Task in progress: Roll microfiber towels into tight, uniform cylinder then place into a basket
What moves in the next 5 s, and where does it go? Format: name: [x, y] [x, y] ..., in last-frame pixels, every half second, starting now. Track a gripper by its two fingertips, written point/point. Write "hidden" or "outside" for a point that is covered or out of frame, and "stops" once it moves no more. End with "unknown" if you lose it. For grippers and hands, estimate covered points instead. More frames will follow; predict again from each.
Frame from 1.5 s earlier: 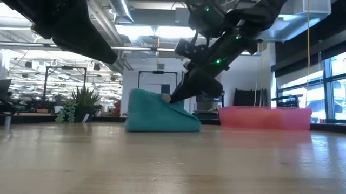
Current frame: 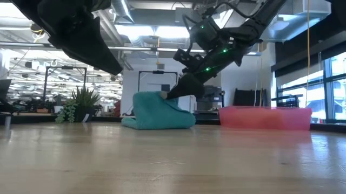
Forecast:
teal microfiber towel: [158, 114] [158, 118] [159, 122] [159, 123] [156, 125] [151, 127] stops
robot's left gripper: [119, 72]/[120, 71] [119, 72]/[120, 71] [119, 73]/[120, 72] [119, 73]/[120, 72] [119, 73]/[120, 72] [113, 83]/[116, 81] [120, 100]/[125, 98] [125, 109]/[129, 108] [127, 111]/[130, 109] [127, 113]/[131, 112] [125, 118]/[127, 118]
robot's right gripper: [166, 97]/[166, 97] [164, 95]/[165, 94] [164, 96]/[165, 94] [169, 123]/[168, 120] [166, 128]/[166, 129] [159, 101]/[158, 101] [163, 83]/[160, 82] [161, 82]/[159, 81] stops

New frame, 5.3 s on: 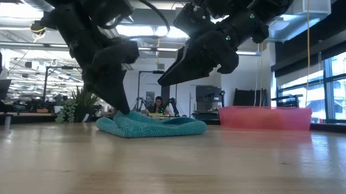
teal microfiber towel: [150, 127] [142, 127] [141, 127] [144, 128] [147, 128] stops
robot's left gripper: [127, 113]/[127, 113] [113, 115]/[113, 115] [111, 116]/[112, 116] [112, 108]/[115, 106] [119, 96]/[121, 93] [111, 124]/[113, 124] [114, 103]/[114, 104] [121, 81]/[119, 79] [120, 82]/[115, 81] [120, 93]/[111, 94] [118, 114]/[109, 119]
robot's right gripper: [162, 83]/[159, 82] [164, 86]/[162, 85] [163, 84]/[160, 83] [167, 91]/[164, 89] [179, 126]/[177, 122] [188, 132]/[184, 129] [182, 104]/[179, 101] [197, 100]/[188, 93] [199, 99]/[189, 93] [194, 112]/[184, 105] [190, 114]/[180, 106]

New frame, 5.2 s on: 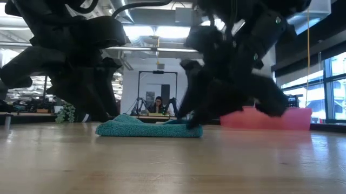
teal microfiber towel: [149, 128] [149, 128] [149, 127] [145, 125] [142, 123] [146, 124] [151, 126] [152, 128] [151, 125] [150, 122] [146, 118]
robot's left gripper: [116, 114]/[108, 119] [112, 133]/[103, 141] [106, 141]/[104, 142] [116, 122]/[116, 122] [110, 106]/[110, 106] [116, 108]/[116, 108] [129, 116]/[129, 116] [127, 128]/[127, 128] [125, 129]/[125, 129] [114, 134]/[114, 134] [112, 125]/[112, 125]
robot's right gripper: [188, 126]/[178, 117] [187, 136]/[180, 127] [185, 134]/[184, 133] [184, 134]/[183, 134] [184, 135]/[184, 135] [184, 135]/[184, 135] [184, 135]/[184, 135] [184, 135]/[184, 135] [182, 114]/[182, 114] [179, 109]/[179, 109] [179, 95]/[179, 95]

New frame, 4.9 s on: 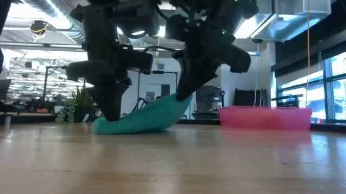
teal microfiber towel: [147, 118] [142, 118] [132, 121] [125, 125] [123, 125] [120, 123] [120, 126] stops
robot's left gripper: [111, 126]/[111, 126] [105, 127]/[105, 127] [99, 128]/[99, 128] [99, 128]/[99, 128] [93, 125]/[93, 125] [88, 114]/[88, 114] [80, 124]/[80, 124] [88, 123]/[87, 124] [95, 119]/[92, 123] [99, 101]/[95, 103] [99, 125]/[95, 128]
robot's right gripper: [180, 98]/[179, 98] [174, 97]/[173, 97] [156, 97]/[156, 97] [150, 124]/[150, 124] [151, 130]/[151, 130] [152, 130]/[151, 130] [152, 131]/[151, 131] [152, 131]/[150, 130] [153, 131]/[147, 129] [152, 131]/[145, 128] [150, 130]/[144, 127]

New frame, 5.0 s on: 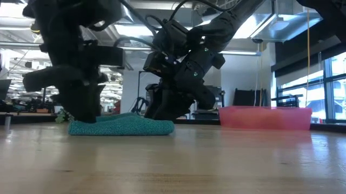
teal microfiber towel: [122, 126] [122, 124] [122, 124] [122, 125] [121, 125] [121, 125] [124, 126] [130, 124] [136, 121] stops
robot's left gripper: [99, 125]/[95, 128] [93, 134]/[89, 138] [93, 135]/[90, 138] [94, 135]/[90, 138] [96, 135]/[93, 138] [97, 134]/[93, 138] [100, 133]/[97, 137] [100, 133]/[97, 137] [100, 133]/[97, 137] [107, 131]/[103, 135] [108, 131]/[103, 135]
robot's right gripper: [150, 130]/[144, 127] [149, 118]/[144, 115] [162, 108]/[153, 104] [157, 117]/[148, 111] [159, 138]/[151, 131] [157, 137]/[156, 137] [160, 136]/[159, 136] [166, 127]/[166, 127] [161, 107]/[161, 107] [160, 100]/[160, 101] [157, 107]/[157, 108]

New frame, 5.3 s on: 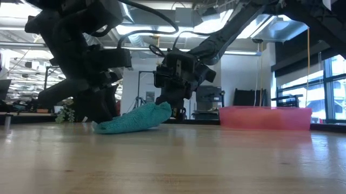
teal microfiber towel: [136, 119] [132, 120] [135, 122] [122, 122] [117, 123] [115, 124] [114, 124] [110, 123] [107, 121] [104, 120] [103, 120]
robot's left gripper: [110, 130]/[104, 134] [110, 129]/[105, 134] [107, 132]/[101, 137] [81, 141]/[71, 143] [81, 147]/[69, 151] [84, 146]/[73, 150] [90, 144]/[81, 148] [99, 134]/[90, 140] [94, 104]/[86, 107] [77, 102]/[67, 104] [74, 94]/[69, 97]
robot's right gripper: [157, 106]/[157, 107] [156, 107]/[156, 108] [161, 111]/[161, 113] [155, 106]/[155, 108] [142, 105]/[142, 106] [138, 119]/[138, 121] [136, 119]/[136, 121] [135, 120]/[136, 121] [136, 120]/[136, 122] [133, 117]/[133, 119] [133, 117]/[133, 118]

